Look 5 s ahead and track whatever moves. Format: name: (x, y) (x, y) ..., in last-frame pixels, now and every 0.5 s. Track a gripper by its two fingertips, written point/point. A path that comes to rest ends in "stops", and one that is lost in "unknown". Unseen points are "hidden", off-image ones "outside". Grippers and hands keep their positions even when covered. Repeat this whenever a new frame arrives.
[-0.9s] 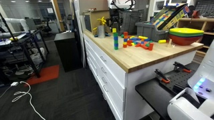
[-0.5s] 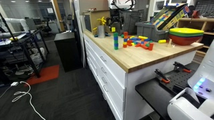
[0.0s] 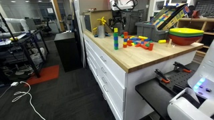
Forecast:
gripper: (123, 30)/(114, 32) (123, 30)/(114, 32) (123, 31)/(114, 32) (123, 31)/(114, 32) (123, 31)/(114, 33) (123, 31)/(114, 33) (122, 31)/(113, 32) (121, 28)/(112, 29) (120, 23)/(110, 23) (123, 22)/(114, 22) (131, 25)/(121, 25)

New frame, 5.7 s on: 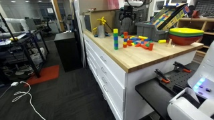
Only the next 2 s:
gripper: (131, 25)/(122, 25) (136, 26)/(127, 25) (139, 26)/(131, 26) (143, 27)/(135, 28) (147, 29)/(139, 29)

